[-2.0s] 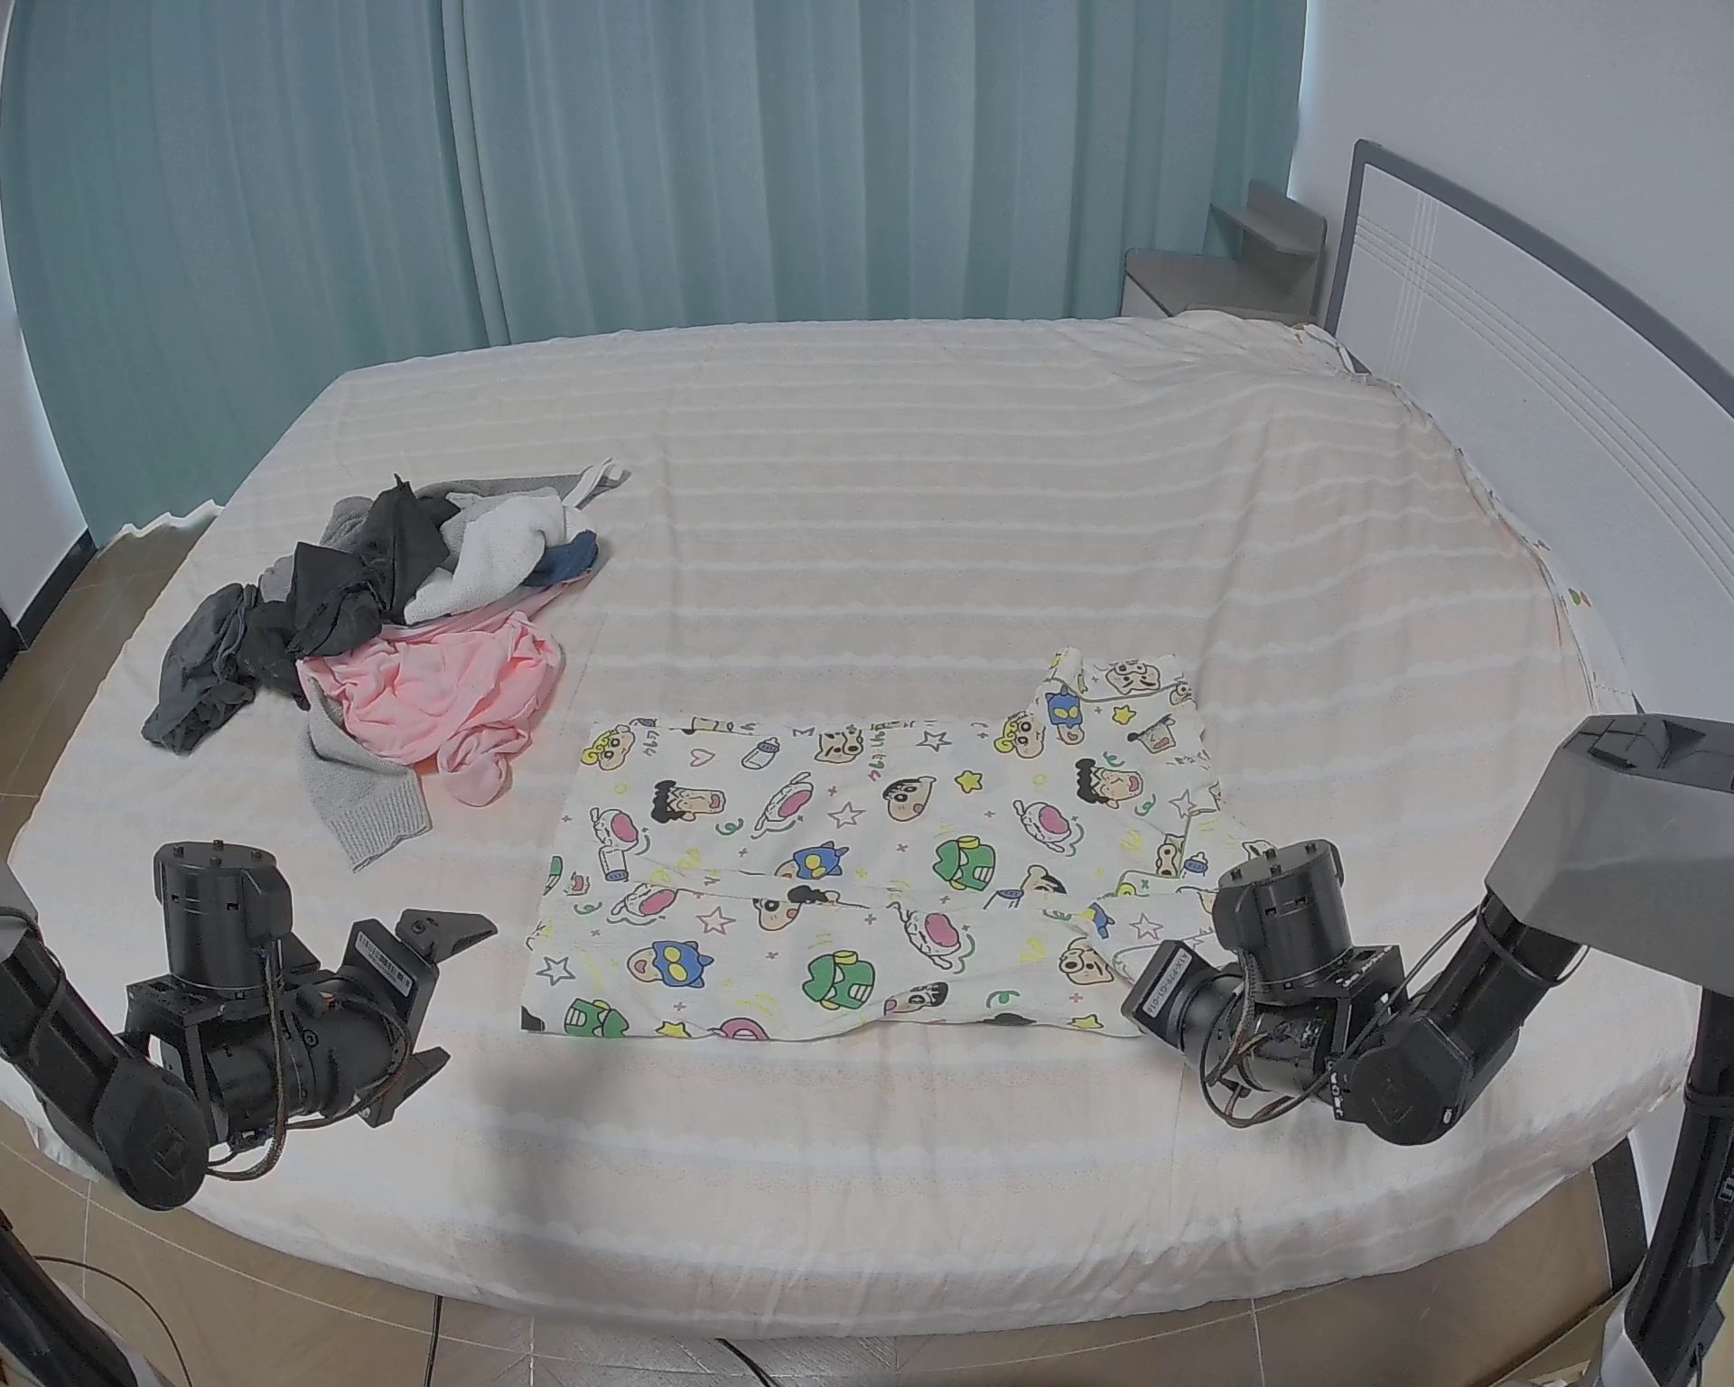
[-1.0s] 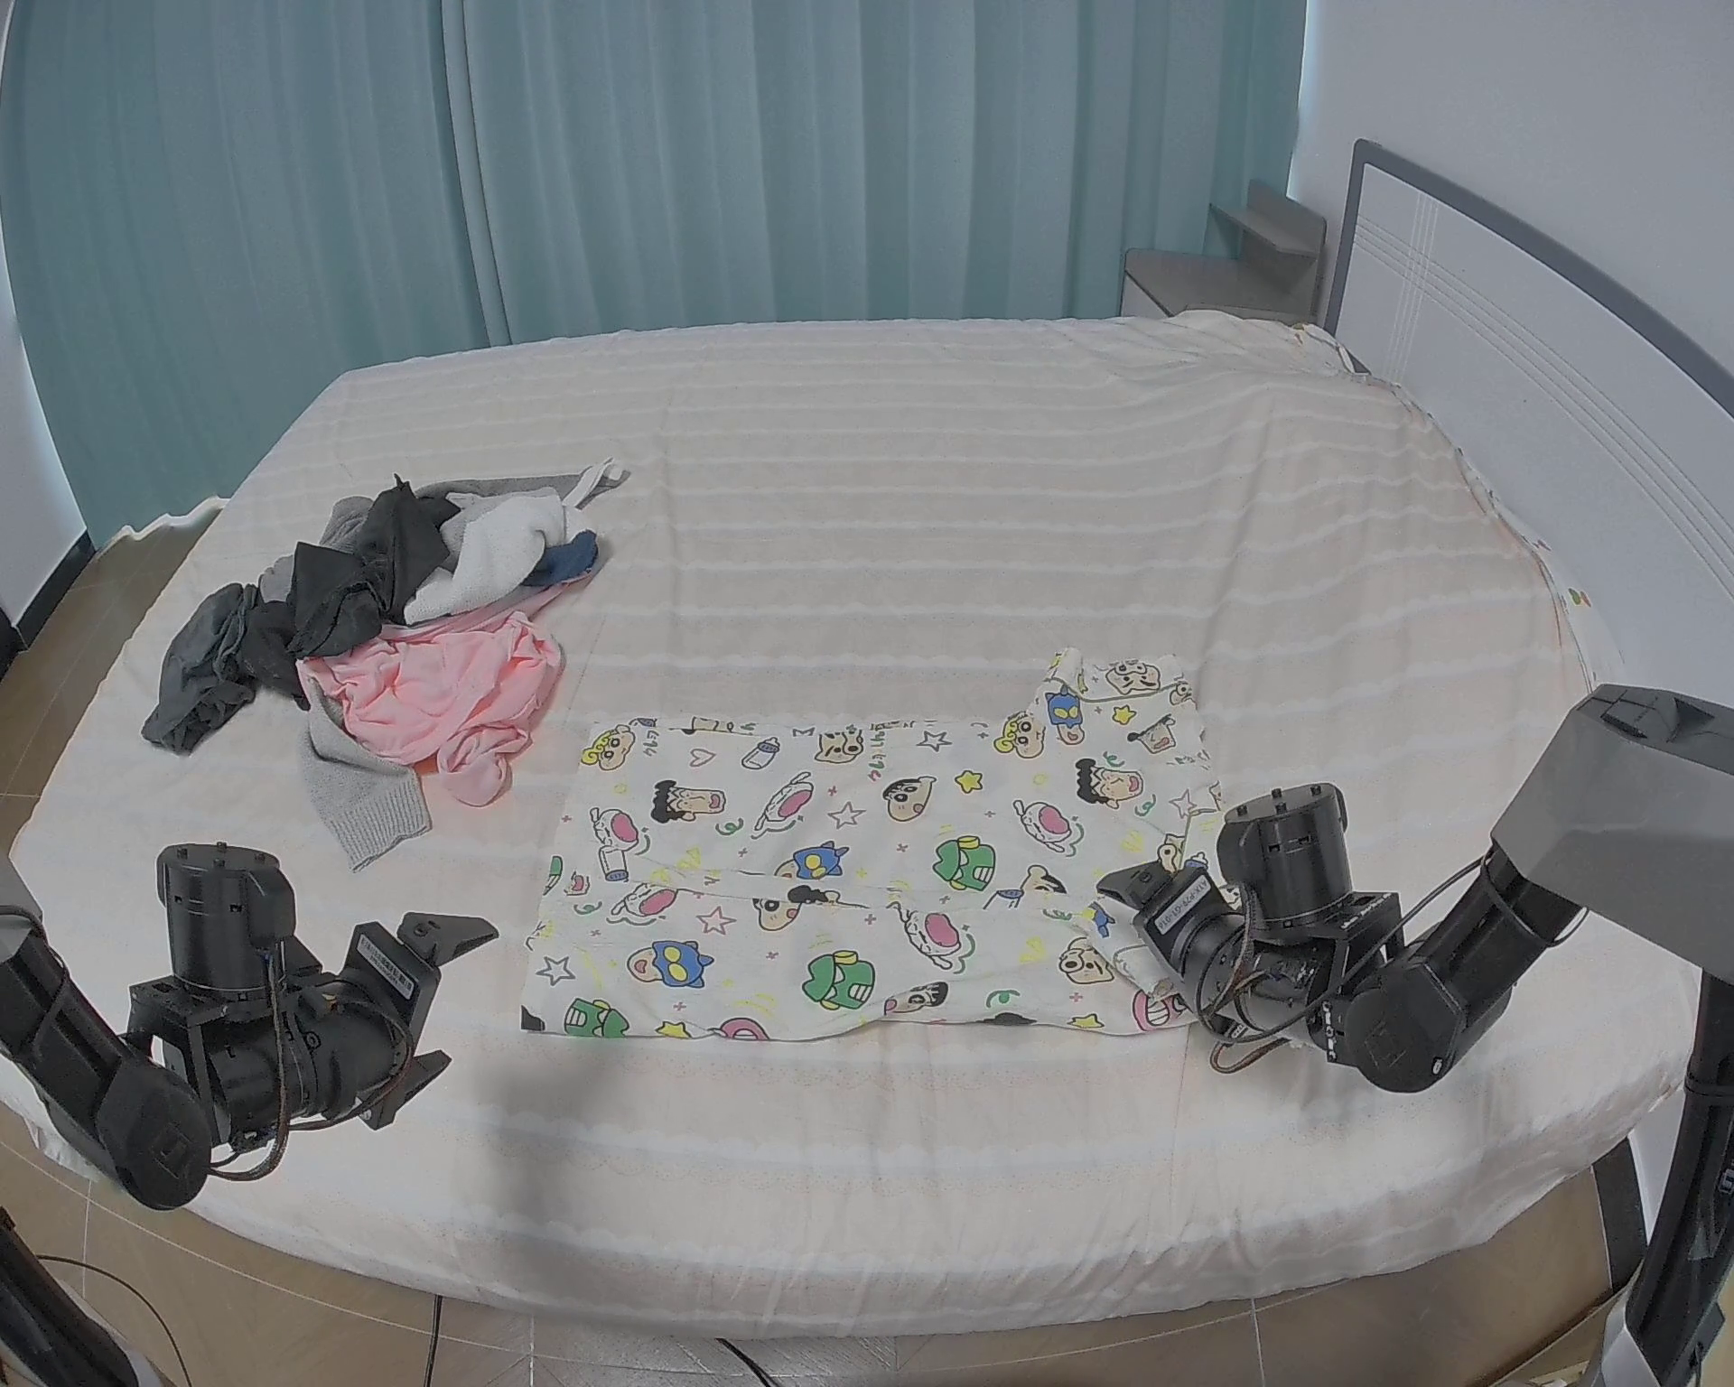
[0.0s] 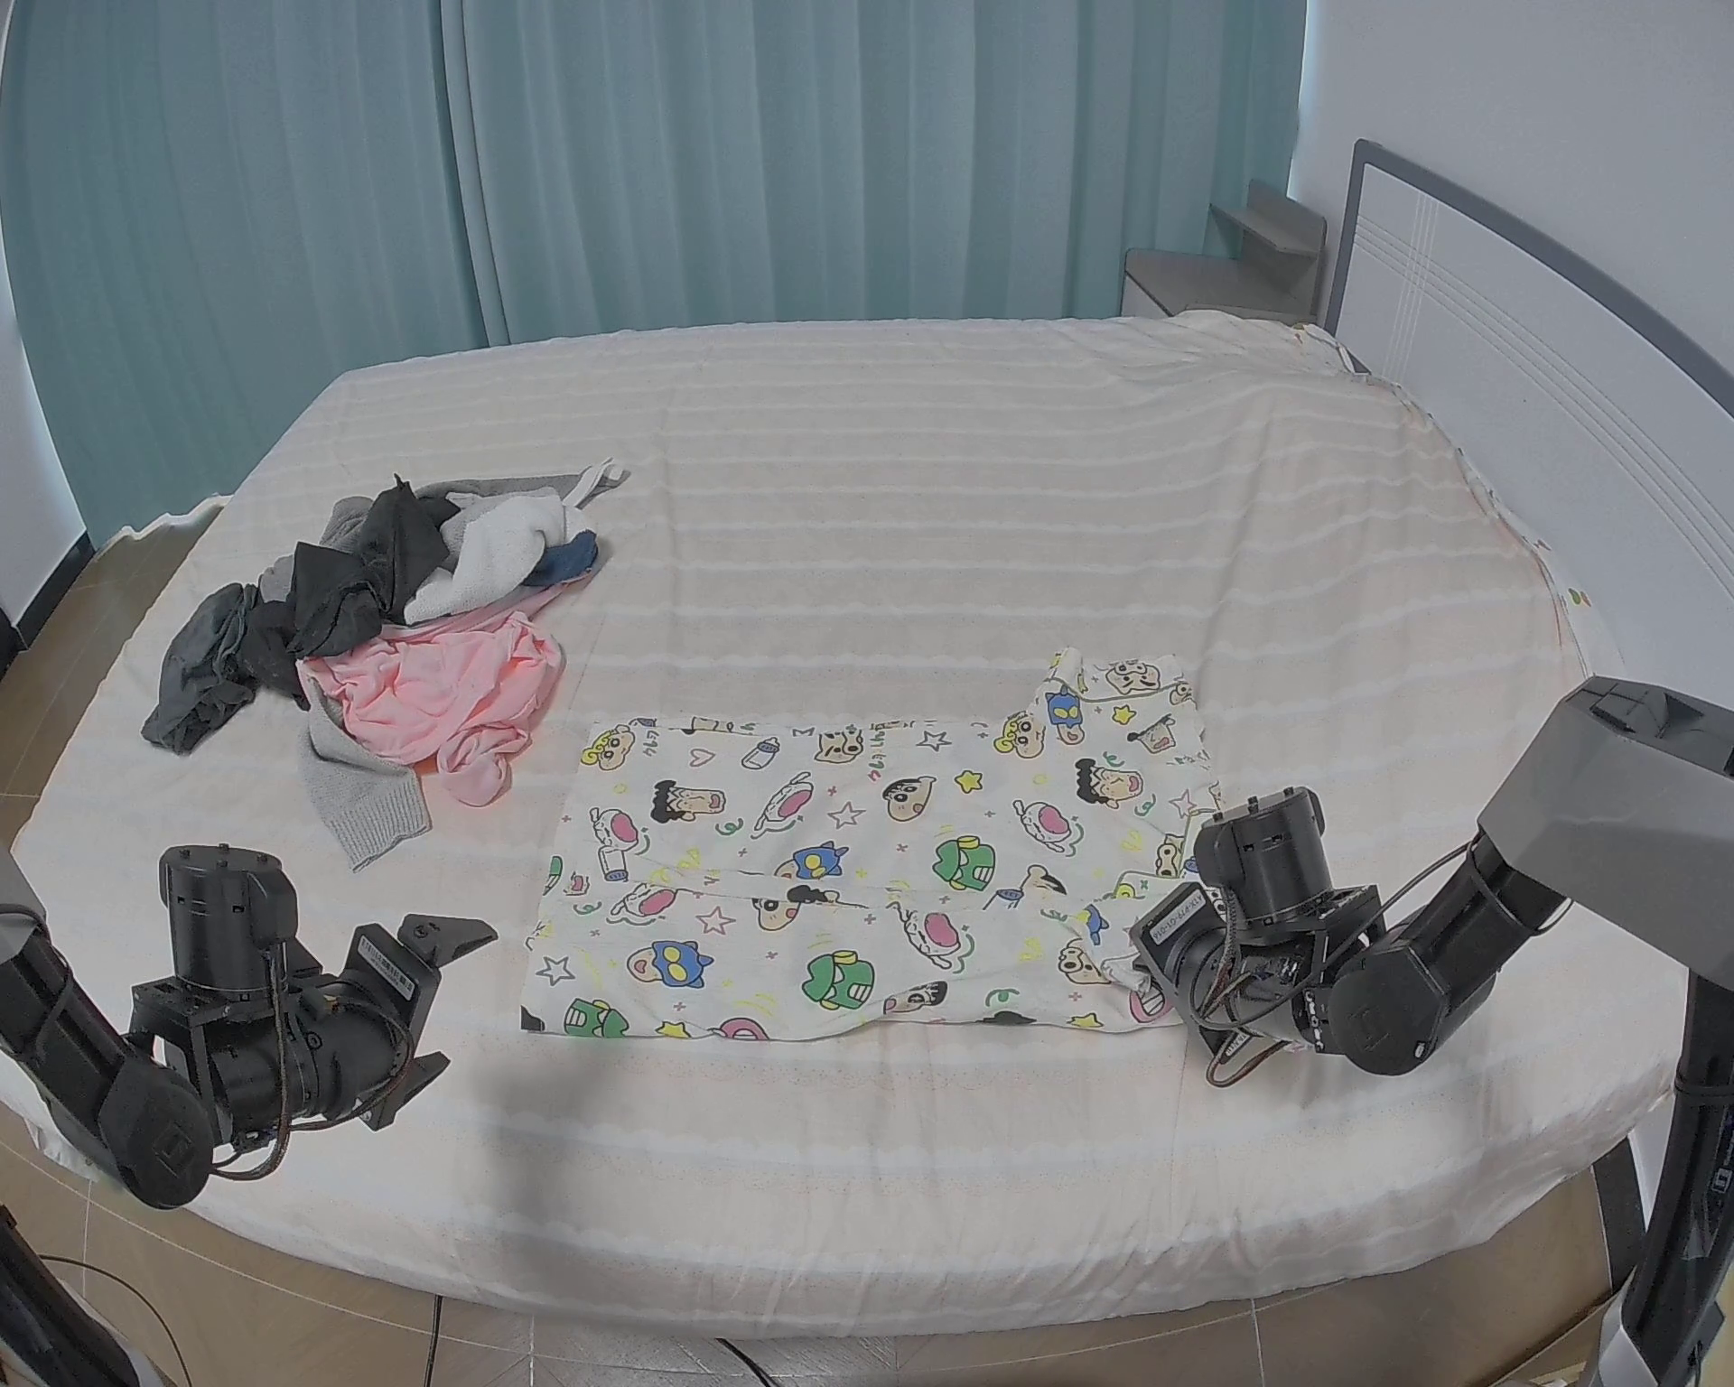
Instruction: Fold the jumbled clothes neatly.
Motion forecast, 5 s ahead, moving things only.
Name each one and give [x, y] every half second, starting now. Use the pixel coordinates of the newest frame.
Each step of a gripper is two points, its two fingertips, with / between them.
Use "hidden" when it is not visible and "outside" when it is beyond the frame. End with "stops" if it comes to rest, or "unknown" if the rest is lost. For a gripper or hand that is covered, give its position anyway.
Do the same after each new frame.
robot's right gripper: [1137, 947]/[1141, 953] [1114, 942]/[1118, 948] [1087, 1001]/[1093, 1006] [1082, 1030]/[1088, 1034] [1038, 985]/[1134, 1070] [1148, 1017]/[1258, 1079] [1174, 943]/[1273, 1001] [1163, 955]/[1260, 1010] [1180, 952]/[1275, 1009] [1213, 982]/[1224, 989] [1227, 1000]/[1232, 1003]

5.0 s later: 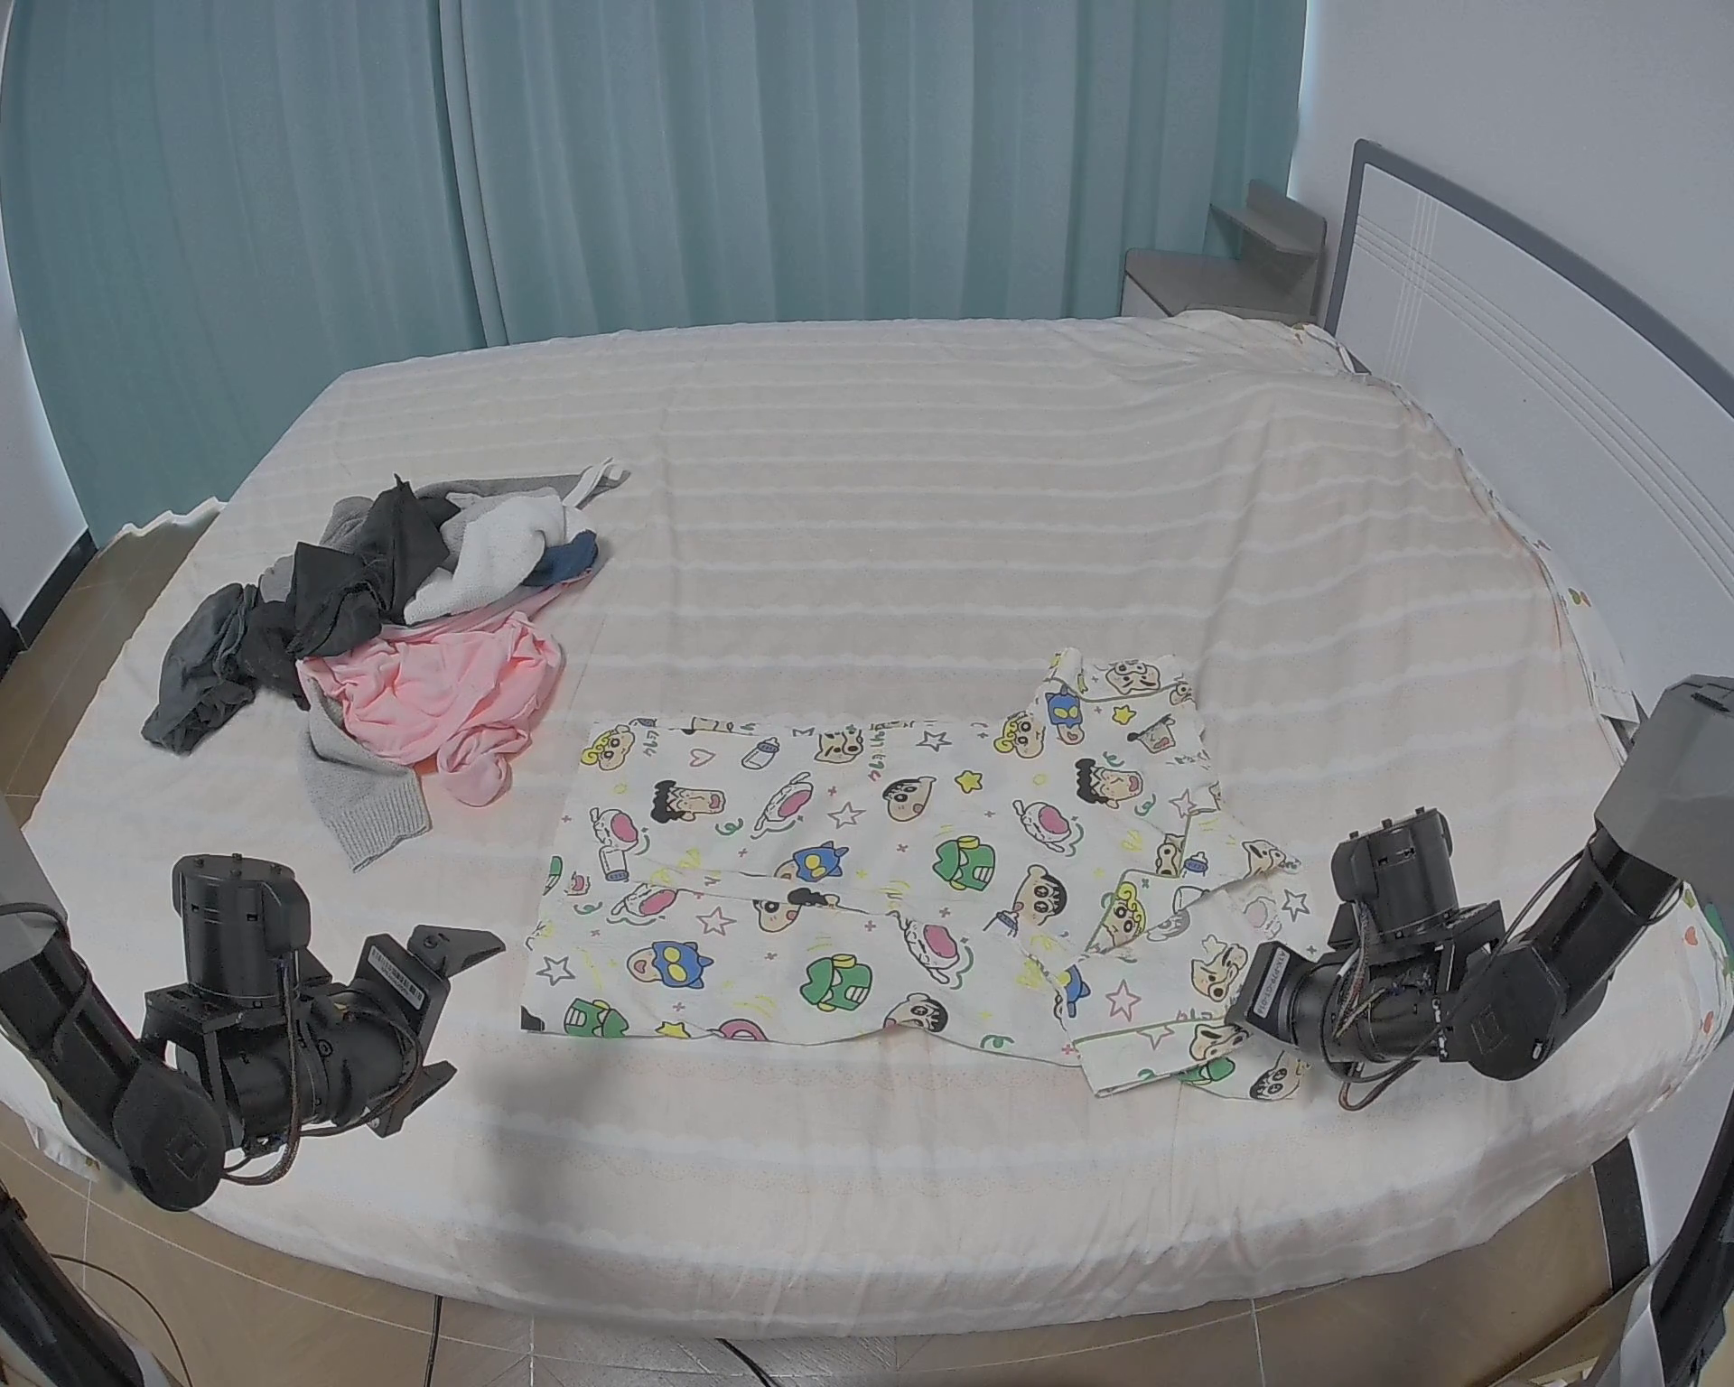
robot's left gripper: [448, 1062]/[492, 945] [449, 1065]/[493, 948] [512, 1115]/[569, 1003] [606, 1161]/[678, 1054] [607, 1101]/[678, 999] [586, 1050]/[652, 952] [606, 1020]/[639, 978] [580, 997]/[583, 993] [567, 979]/[570, 975] stops
robot's right gripper: [1227, 1000]/[1232, 1003] [1213, 1035]/[1218, 1038] [1206, 1005]/[1300, 1069] [1245, 990]/[1344, 1054] [1233, 987]/[1332, 1049] [1225, 1005]/[1325, 1062] [1221, 1028]/[1310, 1102] [1197, 1046]/[1276, 1133] [1185, 1025]/[1259, 1114] [1198, 1001]/[1267, 1092] [1190, 998]/[1267, 1077]

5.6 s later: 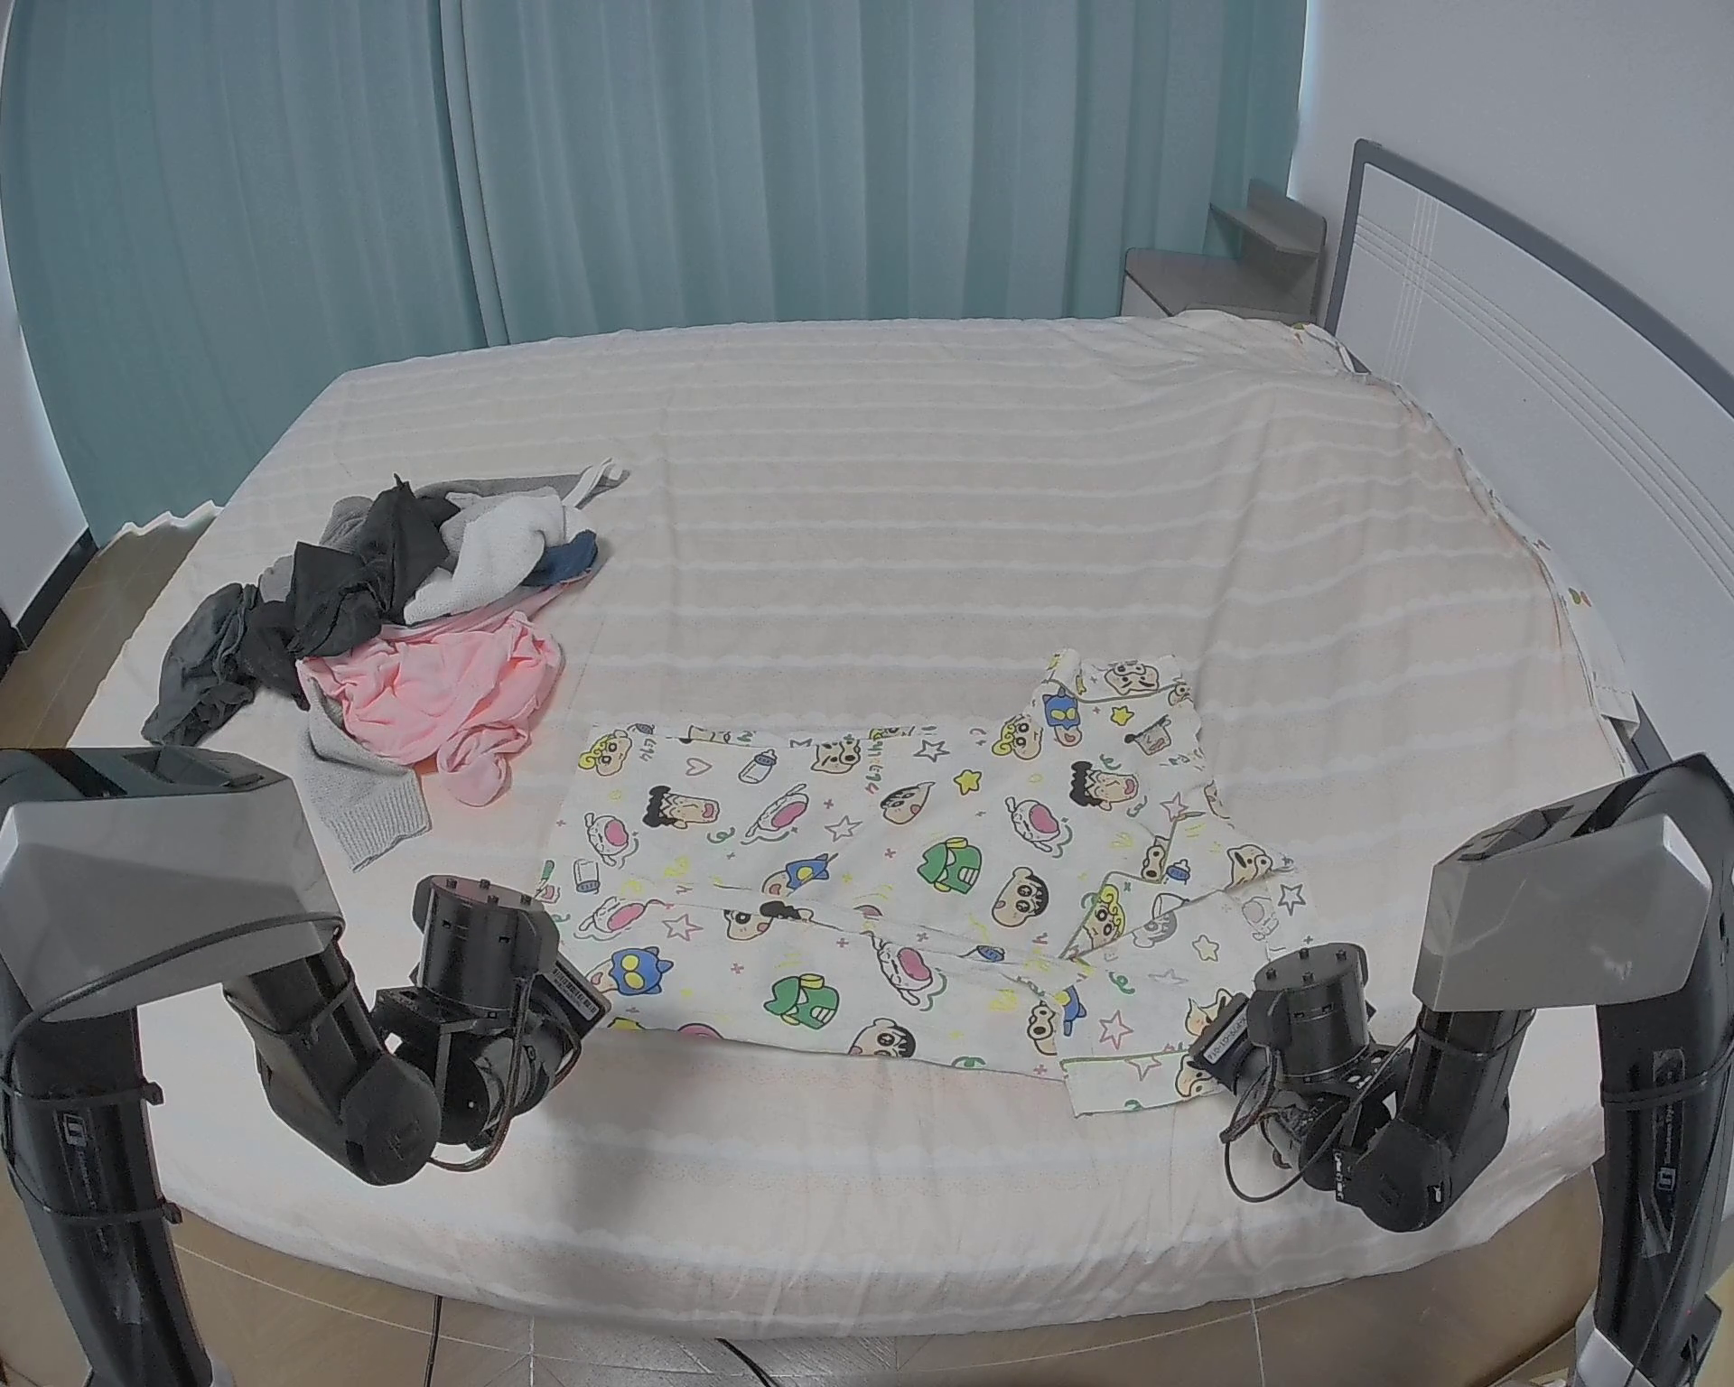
white cartoon-print shirt: [918, 889] [913, 918] [910, 954] [908, 962] [909, 996] [910, 1029] [913, 1082] stops
robot's left gripper: [562, 1007]/[566, 1003] [551, 1058]/[555, 1054] [543, 1098]/[547, 1095] [544, 1116]/[560, 1102] [473, 1098]/[559, 1016] [465, 1023]/[543, 930] [483, 991]/[581, 924] [509, 905]/[617, 883] [520, 921]/[621, 922] [518, 917]/[617, 921] [541, 926]/[616, 930]
robot's right gripper: [1229, 1014]/[1234, 1019] [1234, 1044]/[1240, 1048] [1243, 1094]/[1249, 1097] [1215, 1091]/[1271, 1119] [1227, 1096]/[1331, 1137] [1277, 1026]/[1381, 1063] [1283, 1012]/[1387, 1049] [1293, 998]/[1396, 1037] [1317, 982]/[1421, 1027] stops

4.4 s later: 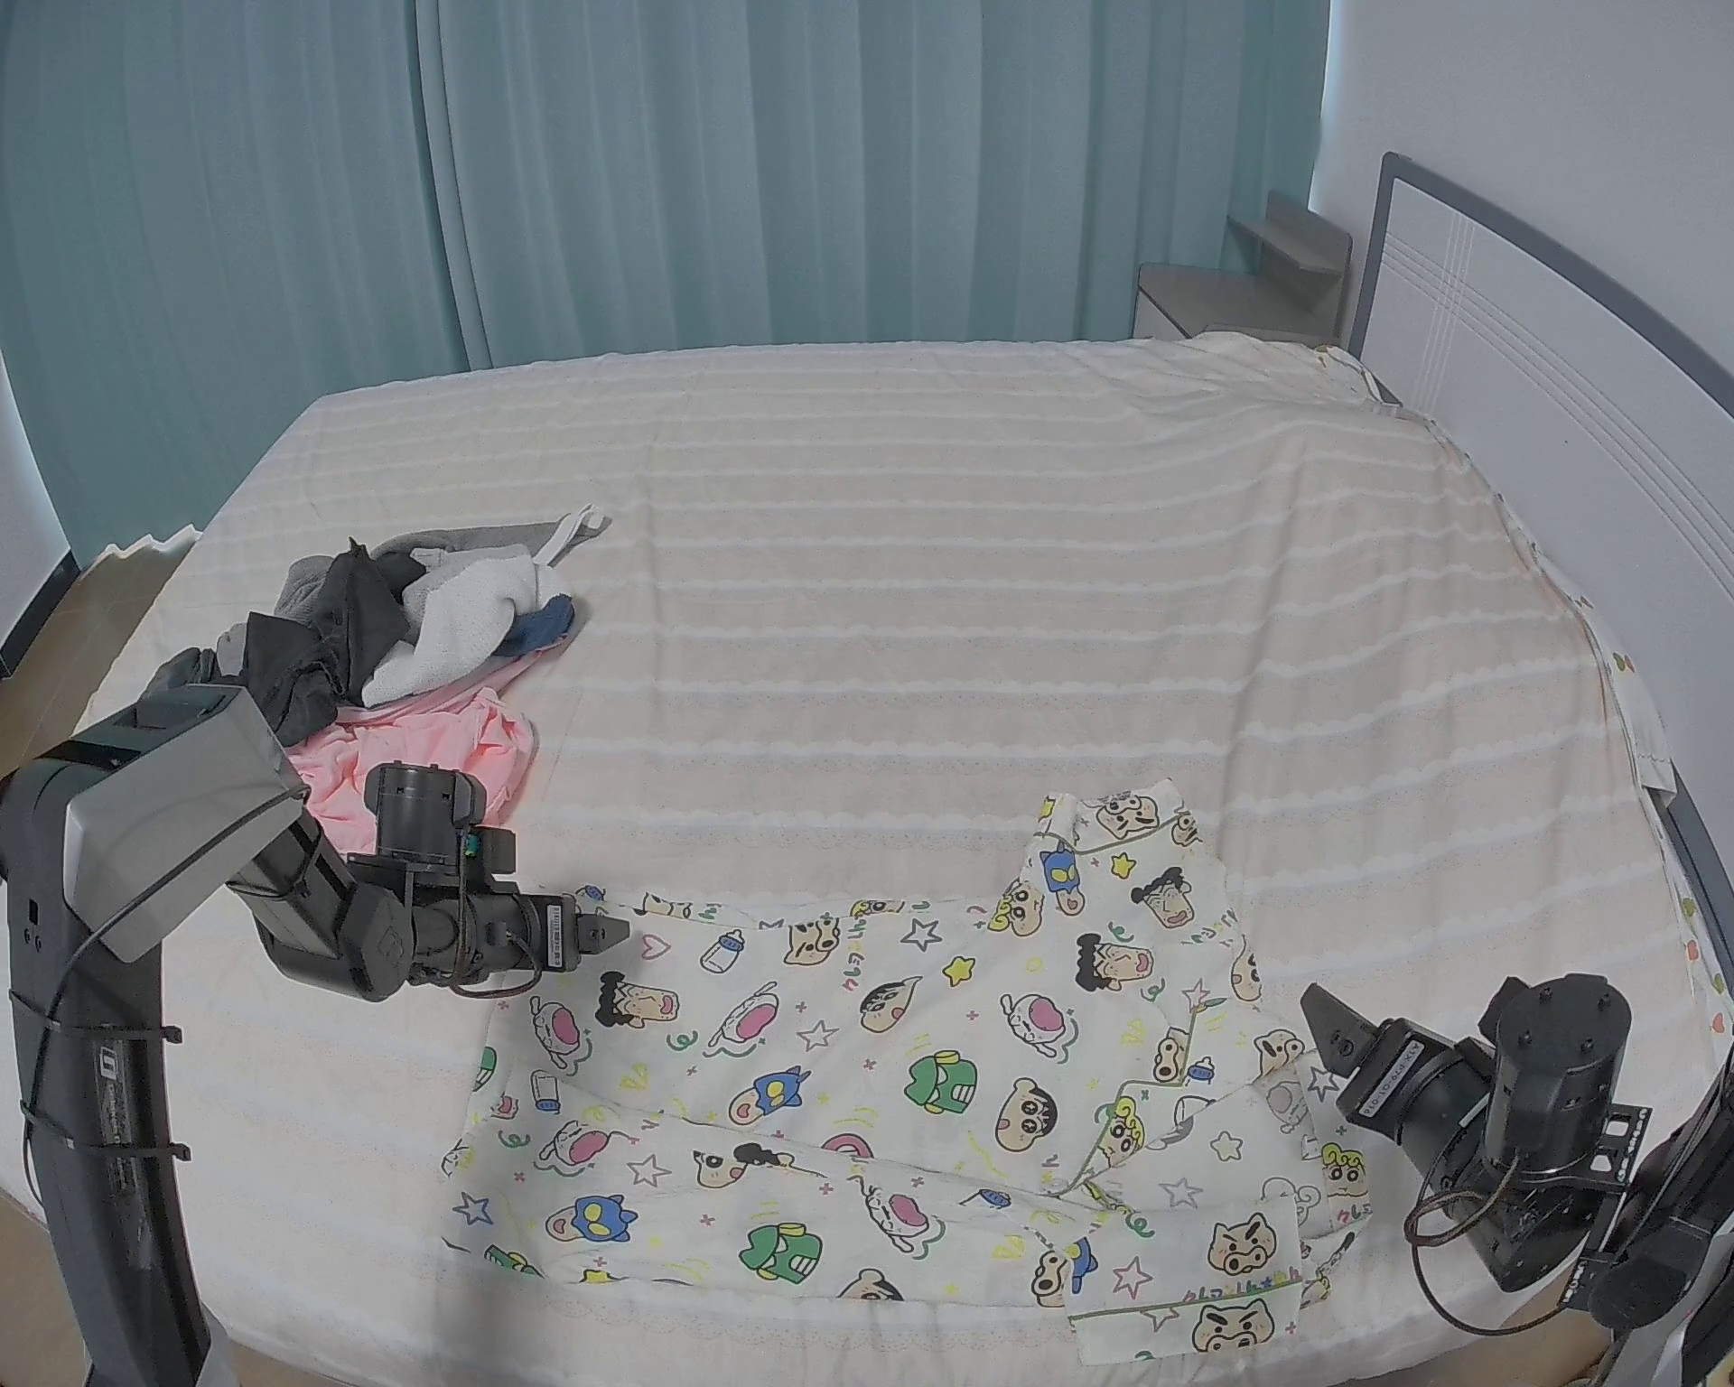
robot's left gripper: [516, 918]/[615, 923] [531, 925]/[626, 929] [572, 915]/[576, 915] [551, 867]/[556, 867] [531, 860]/[536, 860] stops
robot's right gripper: [1320, 977]/[1420, 1029] [1313, 982]/[1415, 1033] [1304, 987]/[1413, 1026] [1293, 892]/[1400, 917] [1213, 794]/[1311, 824] [1160, 794]/[1252, 824] [1126, 813]/[1214, 845] [1101, 816]/[1189, 849] [1107, 826]/[1181, 853] [1143, 833]/[1146, 834] [1162, 781]/[1165, 783]

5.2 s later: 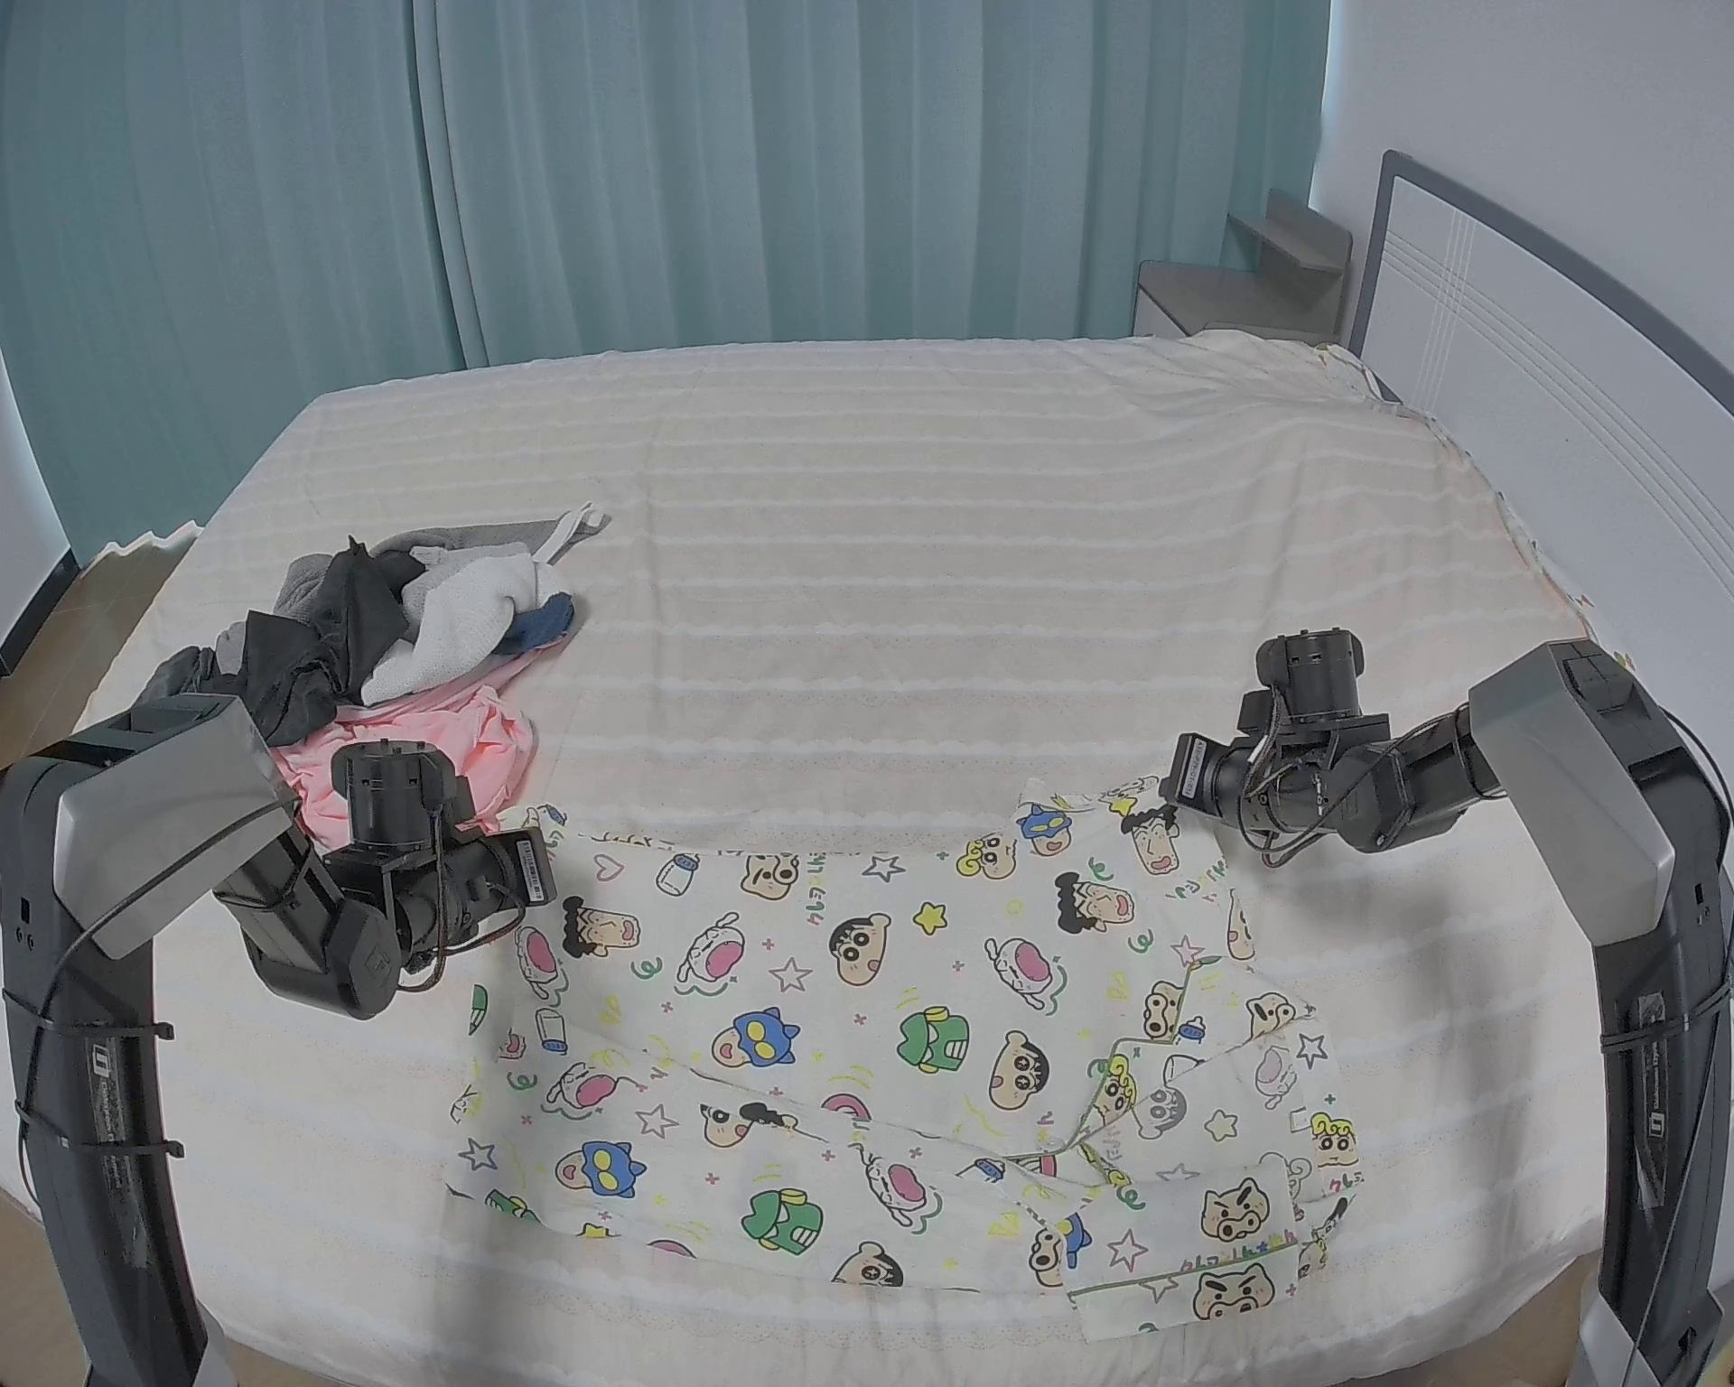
white cartoon-print shirt: [908, 1054] [908, 1070] [908, 1085] [910, 1118] [913, 1144] stops
robot's left gripper: [520, 841]/[524, 840] [511, 852]/[516, 852] [500, 874]/[505, 873] [499, 957]/[505, 957] [502, 1033]/[508, 1033] [501, 1055]/[511, 1056] [439, 1030]/[551, 1041] [420, 1047]/[504, 997] [439, 1015]/[474, 919] stops
robot's right gripper: [1164, 772]/[1167, 773] [1177, 781]/[1181, 783] [1210, 839]/[1213, 840] [1239, 966]/[1243, 966] [1245, 1085]/[1248, 1085] [1242, 1108]/[1246, 1107] [1216, 1105]/[1305, 1086] [1280, 1026]/[1369, 1012] [1228, 1017]/[1318, 999] [1201, 1038]/[1281, 1018] [1248, 994]/[1253, 993]

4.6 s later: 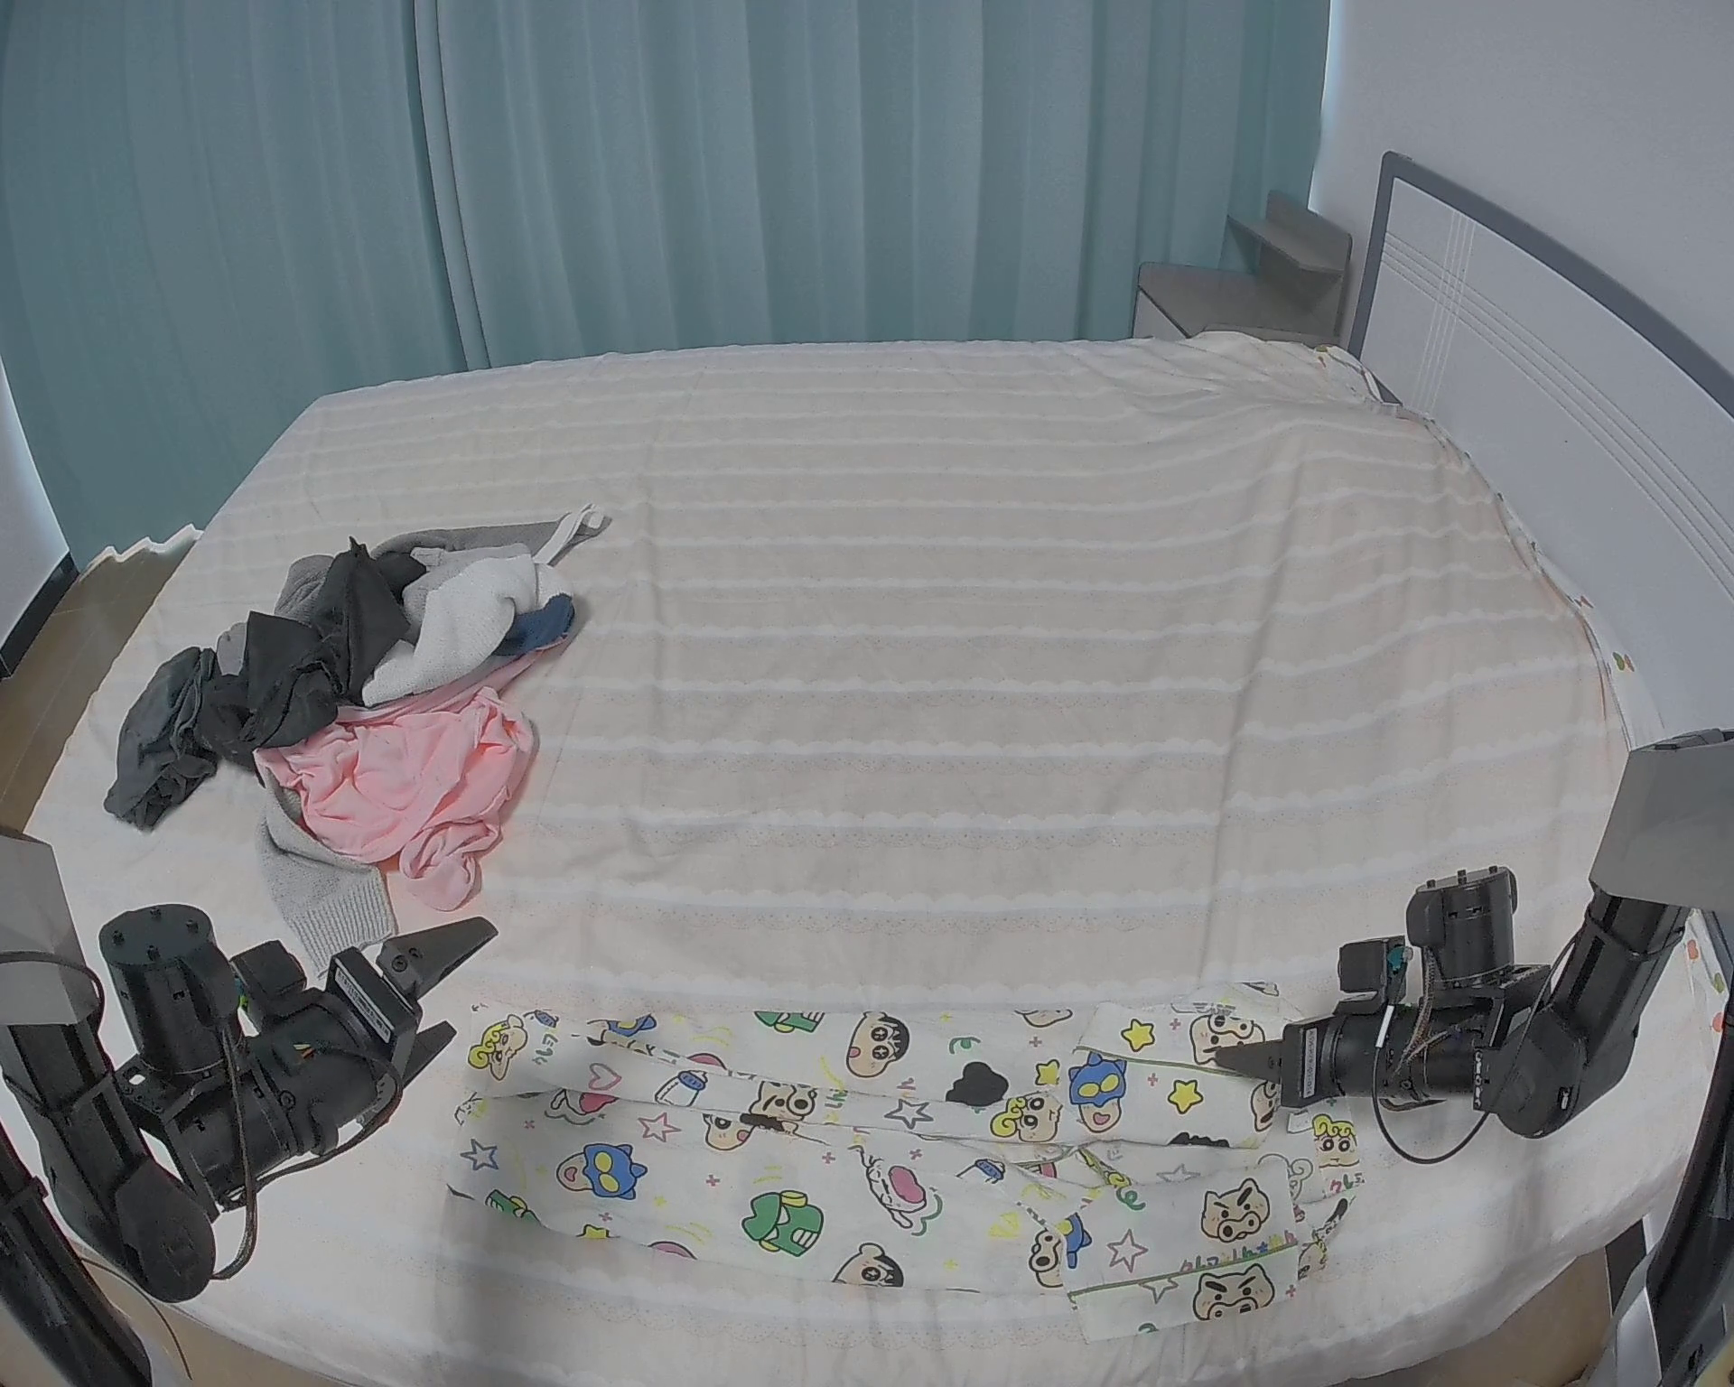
robot's left gripper: [444, 1025]/[480, 929] [444, 1026]/[480, 930] [444, 1026]/[480, 930] [446, 1026]/[482, 931] [447, 1027]/[482, 931] [449, 1029]/[484, 932] [460, 1043]/[497, 948] [463, 1049]/[502, 955] [464, 1049]/[503, 955] [464, 1049]/[503, 955] [477, 1051]/[522, 959]
robot's right gripper: [1216, 1038]/[1268, 1025] [1248, 998]/[1254, 997] [1233, 977]/[1238, 974] [1198, 975]/[1298, 931] [1186, 903]/[1288, 863] [1079, 954]/[1179, 898] [1046, 1006]/[1142, 945] [1084, 984]/[1089, 980] [1048, 971]/[1053, 967] [1041, 974]/[1055, 964] [1039, 881]/[1157, 834]

